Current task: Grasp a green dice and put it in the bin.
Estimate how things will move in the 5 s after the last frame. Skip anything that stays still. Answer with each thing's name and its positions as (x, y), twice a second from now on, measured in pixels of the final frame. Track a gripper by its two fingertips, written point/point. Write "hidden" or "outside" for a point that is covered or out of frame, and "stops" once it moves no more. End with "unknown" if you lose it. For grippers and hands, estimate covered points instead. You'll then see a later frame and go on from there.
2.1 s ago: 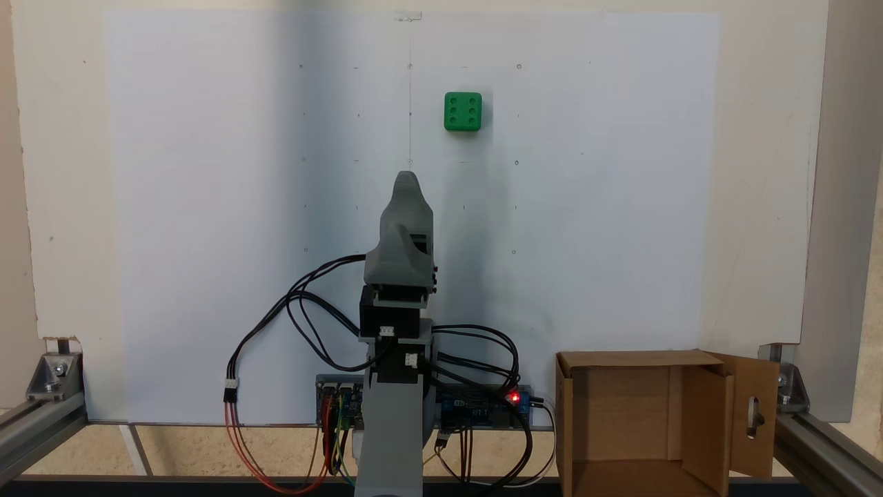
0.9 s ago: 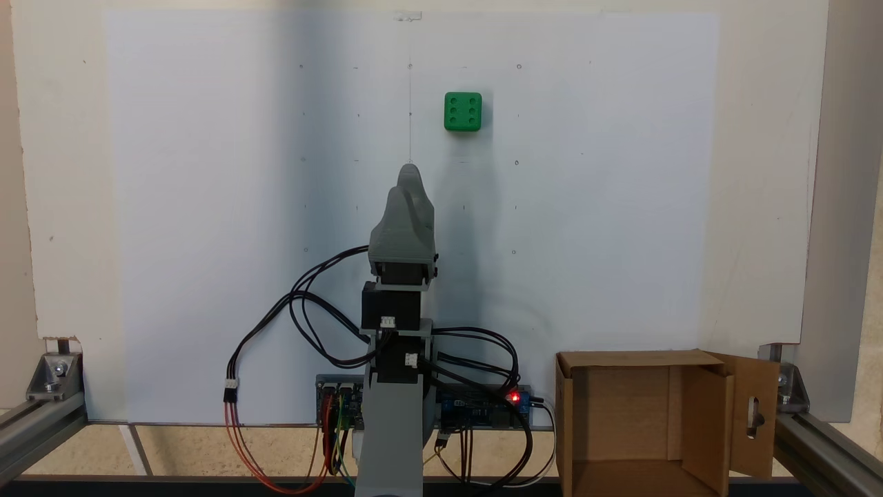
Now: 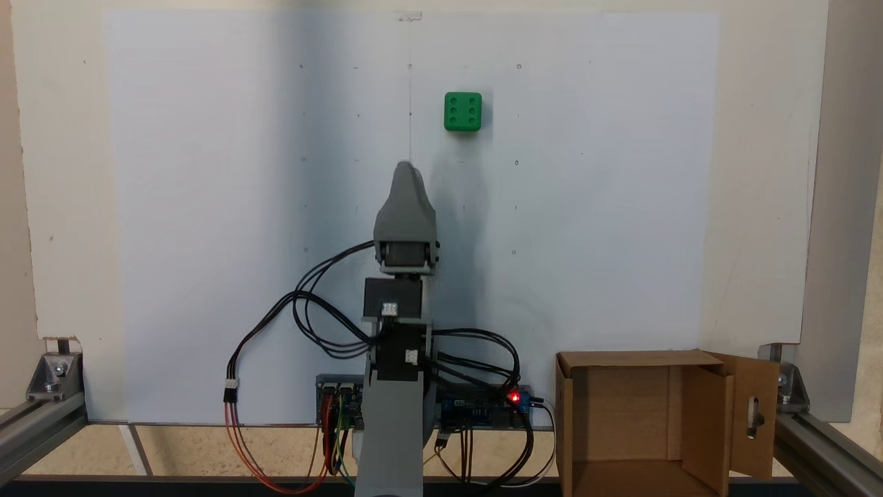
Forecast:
gripper: (390, 182)/(401, 175) (392, 114)/(401, 142) (425, 102)/(423, 160) (443, 59)/(442, 125) (460, 40)/(460, 105) (466, 31)/(466, 94) (466, 29)/(466, 92) (464, 35)/(464, 96) (463, 39)/(463, 96) (462, 40)/(463, 94) (462, 71)/(462, 97)

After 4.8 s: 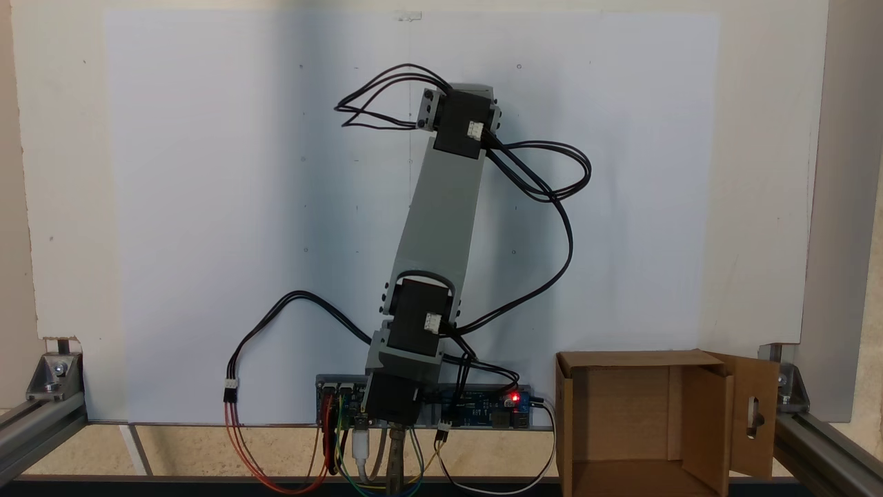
green dice: hidden hidden hidden (665, 406) (664, 395) (663, 387) (660, 392) stops
gripper: (462, 67)/(462, 96) (461, 76)/(461, 105) (588, 161)/(572, 186) (740, 406)/(710, 409) (710, 413)/(682, 419) (759, 421)/(708, 425) (676, 119)/(626, 157) (374, 103)/(385, 141) (385, 135)/(394, 158) (385, 173)/(394, 170) (387, 253)/(396, 212)

